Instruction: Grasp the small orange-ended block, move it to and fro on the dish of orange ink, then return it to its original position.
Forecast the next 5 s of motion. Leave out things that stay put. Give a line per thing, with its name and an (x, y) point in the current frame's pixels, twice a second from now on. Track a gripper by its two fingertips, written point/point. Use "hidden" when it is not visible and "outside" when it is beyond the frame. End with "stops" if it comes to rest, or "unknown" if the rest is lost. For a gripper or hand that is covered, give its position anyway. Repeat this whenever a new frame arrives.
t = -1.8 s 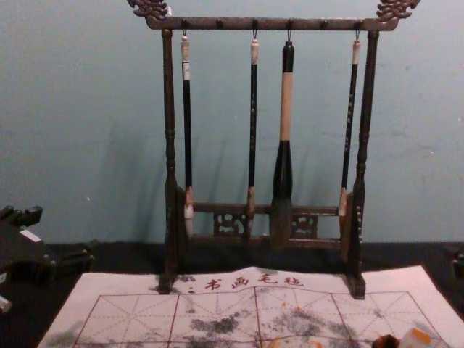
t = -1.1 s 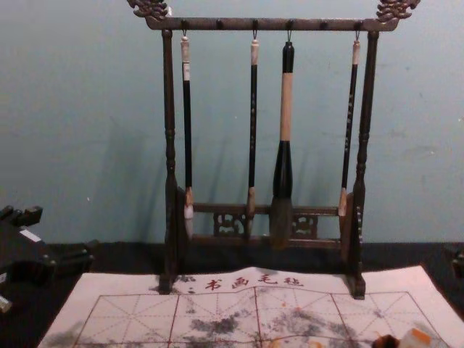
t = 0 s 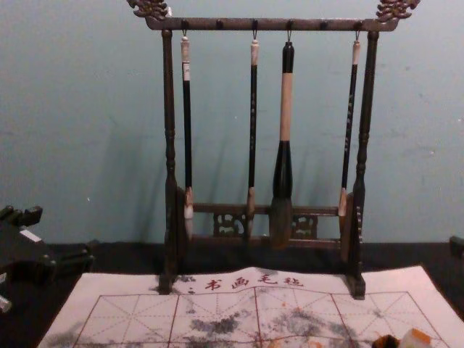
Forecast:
right gripper: (451, 246)/(463, 217) (437, 296)/(459, 299) (440, 310)/(462, 341) (438, 310)/(463, 346) (436, 318)/(463, 347) (439, 323)/(461, 347) (435, 328)/(453, 347) (432, 332)/(446, 347) (429, 336)/(438, 347) (429, 339)/(431, 347) (430, 338)/(426, 347)

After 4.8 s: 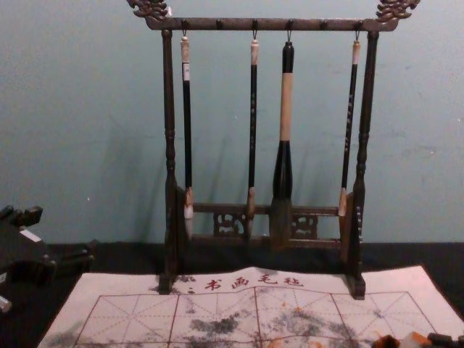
small orange-ended block: (411, 345) (412, 342) (415, 325) (417, 292) (385, 281) (343, 299) (308, 322) (297, 339) (287, 345) (275, 347) (268, 345)
right gripper: (429, 341)/(426, 347) (432, 333)/(426, 346) (442, 308)/(436, 321) (446, 275)/(440, 287) (414, 263)/(408, 274) (368, 275)/(363, 288) (327, 292)/(324, 307) (311, 313)/(308, 330) (299, 323)/(296, 339) (287, 330)/(284, 345) (282, 323)/(279, 339)

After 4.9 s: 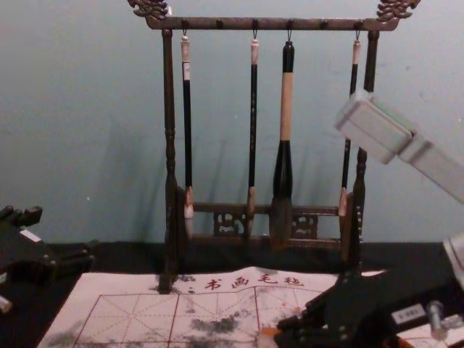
small orange-ended block: (266, 347) (276, 340) (284, 336) (282, 342) (279, 347) (273, 346) (278, 342) (288, 341) (285, 346) (272, 345) (274, 340)
right gripper: (280, 326)/(277, 341) (289, 315)/(286, 331) (296, 308)/(293, 324) (294, 321)/(292, 336) (292, 330)/(290, 345) (286, 325)/(283, 341) (290, 316)/(288, 333) (300, 315)/(298, 331) (298, 326)/(295, 342) (285, 324)/(282, 341) (286, 313)/(283, 330)

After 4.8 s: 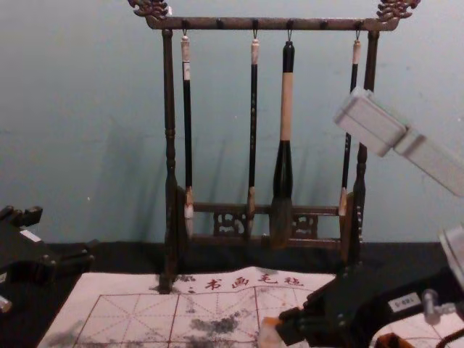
small orange-ended block: (269, 342) (281, 338) (291, 344) (285, 347) (273, 347) (273, 341) (286, 338) (293, 344) (290, 341) (314, 318) (364, 292)
right gripper: (281, 316)/(278, 333) (292, 310)/(290, 326) (302, 321)/(300, 337) (298, 335)/(295, 347) (285, 328)/(282, 344) (286, 315)/(283, 331) (299, 311)/(296, 327) (306, 321)/(304, 337) (303, 316)/(301, 333) (333, 285)/(331, 301) (387, 259)/(385, 274)

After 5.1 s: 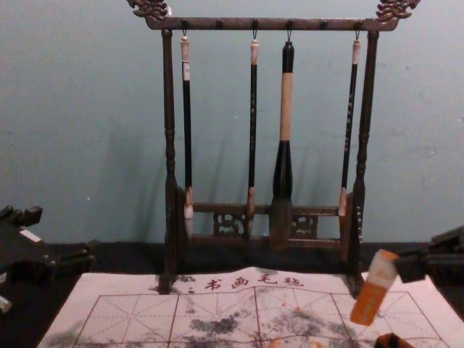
small orange-ended block: (375, 287) (411, 296) (429, 309) (427, 316) (422, 324) (418, 330) (413, 335) (409, 340) (408, 342) (408, 343) (413, 341)
right gripper: (399, 254)/(397, 269) (437, 265)/(434, 278) (455, 279)/(451, 292) (451, 285)/(448, 298) (444, 294)/(441, 308) (437, 302)/(435, 316) (431, 310)/(428, 324) (425, 317)/(422, 331) (424, 318)/(420, 333) (423, 317)/(419, 333) (425, 313)/(412, 340)

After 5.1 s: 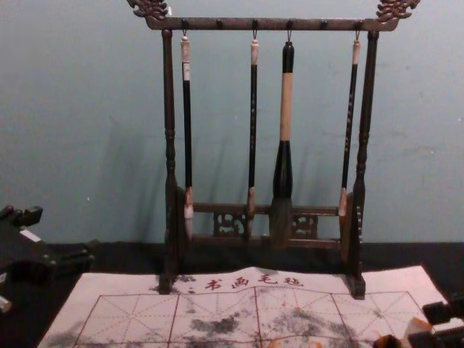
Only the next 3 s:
right gripper: (425, 312)/(410, 341) (430, 307)/(409, 347) (439, 260)/(414, 287) (462, 235)/(463, 246) outside outside outside

